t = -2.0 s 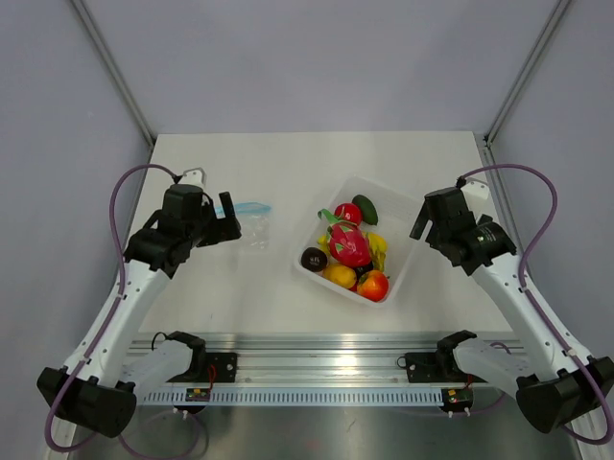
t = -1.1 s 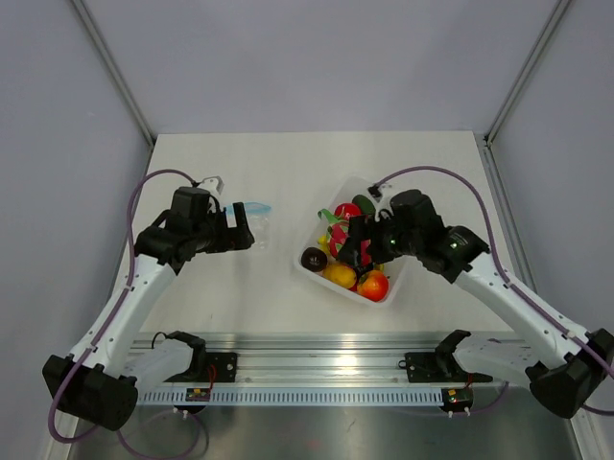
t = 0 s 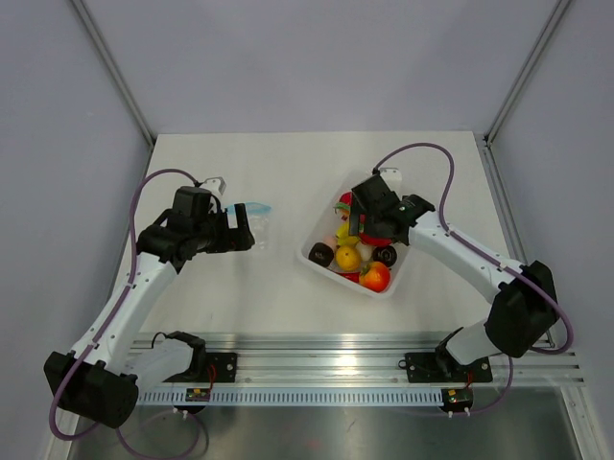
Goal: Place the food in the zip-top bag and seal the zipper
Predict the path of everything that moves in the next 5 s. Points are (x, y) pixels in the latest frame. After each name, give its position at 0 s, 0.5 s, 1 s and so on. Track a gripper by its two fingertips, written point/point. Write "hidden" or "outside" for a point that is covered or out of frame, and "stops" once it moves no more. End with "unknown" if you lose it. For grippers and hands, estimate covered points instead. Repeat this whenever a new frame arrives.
clear zip-top bag with blue zipper: (236, 227) (236, 227) (236, 228) (235, 235) (230, 255) (228, 264) (229, 266) (237, 266) stops
robot's left gripper: (220, 243)/(253, 240) (215, 238)/(249, 234) (221, 209)/(252, 204) (226, 249)/(257, 251) (215, 225)/(246, 220) (223, 246)/(249, 242) (223, 258)/(249, 254) (232, 257)/(261, 253) (238, 253)/(268, 249) (243, 256)/(266, 253) (252, 255)/(254, 255)
robot's right gripper: (359, 228)/(393, 230) (362, 216)/(396, 220) (366, 214)/(400, 219) (371, 227)/(406, 232) (367, 231)/(402, 234) (370, 233)/(404, 237) (370, 236)/(404, 241) (371, 240)/(405, 245) (372, 242)/(406, 247) (371, 245)/(405, 250) (371, 247)/(404, 253)

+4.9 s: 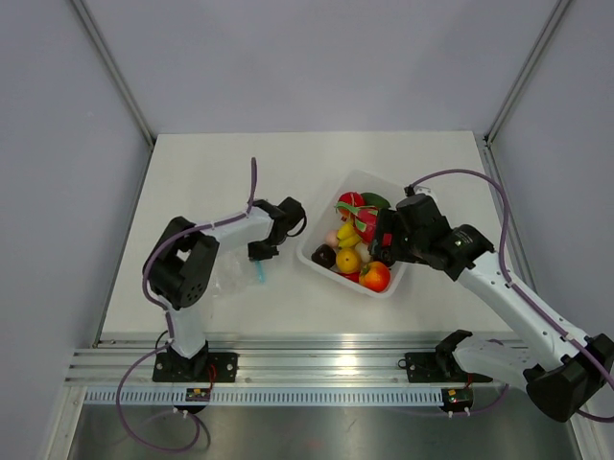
clear zip-top bag with blue zipper: (236, 265) (262, 244) (276, 236) (281, 236) (282, 239) (283, 241) (283, 241) (282, 239) (279, 238) (271, 239) (269, 240)
robot's left gripper: (251, 258)/(253, 258) (274, 229)/(274, 228) (287, 230)/(287, 230) (284, 229)/(285, 229) (274, 232)/(281, 231) (262, 232)/(286, 228) (273, 237)/(286, 235) (272, 237)/(273, 237) (264, 235)/(264, 235) stops
robot's right gripper: (371, 247)/(404, 253) (337, 228)/(368, 234) (291, 218)/(311, 223) (299, 225)/(299, 225) (297, 234)/(297, 234) (293, 233)/(293, 233) (293, 234)/(293, 234) (306, 234)/(306, 234) (307, 233)/(321, 235) (329, 237)/(357, 240) (335, 258)/(365, 260)

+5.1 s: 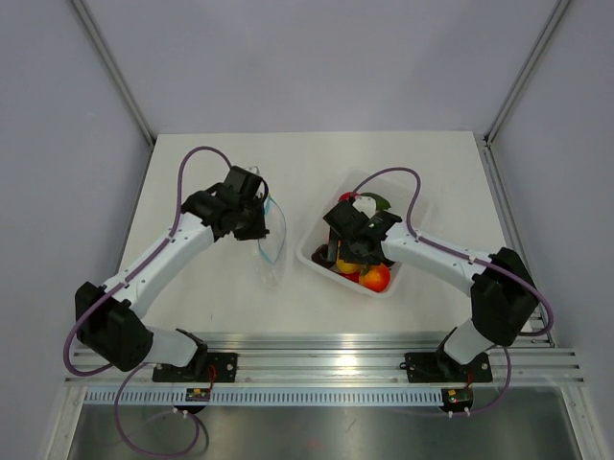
clear zip-top bag with blue zipper: (270, 240) (271, 240) (272, 241) (277, 241) (278, 241) (273, 242) (278, 243) (290, 243) (294, 241) (295, 239) (295, 232)
yellow lemon: (348, 260) (348, 260) (352, 244) (320, 221) (288, 223) (294, 231) (298, 236) (303, 237) (309, 234) (310, 233) (308, 228)
robot's left gripper: (264, 235)/(264, 235) (266, 235)/(266, 235) (267, 235)/(267, 235) (272, 237)/(272, 237) (275, 236)/(275, 236) (280, 231)/(280, 231) (284, 228)/(285, 228) (292, 230)/(292, 230) (296, 231)/(297, 231) (297, 227)/(297, 227) (293, 218)/(293, 218)
robot's right gripper: (336, 257)/(364, 260) (338, 257)/(360, 258) (341, 241)/(364, 243) (307, 210)/(329, 213) (280, 221)/(301, 222) (285, 230)/(306, 231) (286, 234)/(311, 235) (292, 235)/(318, 236) (295, 223)/(323, 225) stops

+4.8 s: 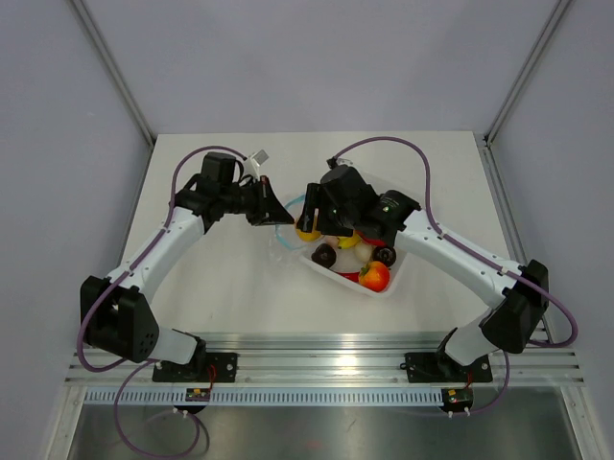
clear zip-top bag with blue zipper: (295, 233) (295, 231) (296, 230) (293, 232) (284, 223) (273, 220) (274, 231) (278, 237) (273, 231) stops
yellow lemon: (308, 228) (308, 226) (309, 225) (301, 230) (293, 214) (278, 214) (277, 226) (280, 235) (275, 230) stops
robot's left gripper: (294, 220)/(294, 220) (293, 221)/(293, 221) (293, 221)/(293, 221) (292, 222)/(292, 222) (265, 208)/(265, 208) (262, 220)/(262, 220) (266, 219)/(266, 219) (265, 204)/(265, 204) (263, 221)/(263, 221) (267, 219)/(267, 219) (268, 220)/(268, 220)
robot's right gripper: (299, 225)/(324, 228) (302, 217)/(328, 219) (325, 221)/(346, 226) (316, 233)/(320, 234) (315, 222)/(315, 222) (289, 231)/(289, 231) (296, 222)/(296, 222) (295, 214)/(295, 214) (294, 216)/(320, 217) (363, 248)/(396, 254) (359, 273)/(390, 277)

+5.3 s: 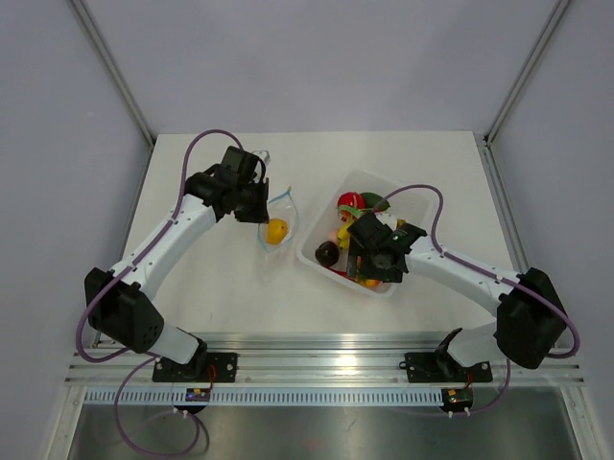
clear zip-top bag with blue zipper: (277, 231) (277, 236) (281, 240) (282, 240) (282, 240) (282, 243) (284, 242) (279, 228) (273, 217) (272, 212) (285, 219)
yellow lemon: (276, 231) (277, 235) (282, 239) (283, 238) (283, 238) (283, 239) (284, 240) (278, 224) (276, 213) (281, 211) (305, 216)
orange-red tomato: (370, 272) (368, 263) (358, 240) (321, 219) (291, 217) (292, 229) (292, 232) (283, 221) (277, 217) (277, 223) (284, 230)
pink dragon fruit: (374, 226) hidden hidden (379, 241) stops
robot's left gripper: (268, 220)/(268, 220) (268, 224)/(268, 225) (274, 227)/(274, 227) (275, 227)/(275, 227) (276, 226)/(276, 226) (277, 226)/(277, 226) (278, 226)/(278, 226) (276, 224)/(276, 224) (243, 199)/(244, 199) (252, 204)/(252, 204) (274, 208)/(274, 208)
robot's right gripper: (354, 275)/(383, 279) (358, 270)/(384, 273) (352, 248)/(376, 251) (320, 230)/(338, 231) (291, 232)/(304, 231) (290, 243)/(308, 242) (298, 237)/(319, 236) (310, 242)/(310, 242) (295, 215)/(295, 215) (290, 203)/(290, 203) (278, 208)/(278, 208)

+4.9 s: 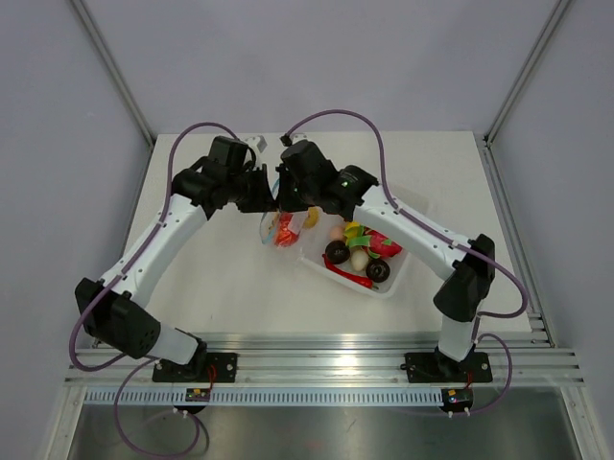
clear zip-top bag with blue zipper: (286, 220) (277, 209) (267, 216) (271, 234) (268, 233) (268, 233) (270, 233) stops
yellow lemon: (307, 217) (293, 209) (276, 211) (273, 228) (269, 227) (269, 228) (271, 229) stops
orange-red tomato: (285, 230) (275, 227) (268, 236) (266, 250) (260, 249) (260, 249) (261, 249) (264, 250) (267, 251) (264, 250) (255, 247)
dark purple plum: (337, 252) (337, 252) (337, 252) (337, 252) (337, 252) (337, 253) (337, 250) (337, 242) (338, 234) (316, 232) (283, 240)
robot's left gripper: (276, 207)/(277, 207) (264, 202)/(264, 202) (249, 200)/(249, 200) (258, 214)/(258, 214) (253, 214)/(254, 214) (256, 215)/(256, 215) (255, 216)/(255, 216) (259, 217)/(259, 217) (264, 218)/(264, 218) stops
robot's right gripper: (277, 203)/(277, 203) (277, 202)/(277, 202) (287, 208)/(287, 208) (283, 219)/(305, 218) (334, 236)/(365, 245) (329, 244)/(357, 256) (328, 244)/(350, 254) (335, 238)/(350, 246) (339, 227)/(354, 234) (312, 204)/(327, 209) (280, 219)/(307, 223)

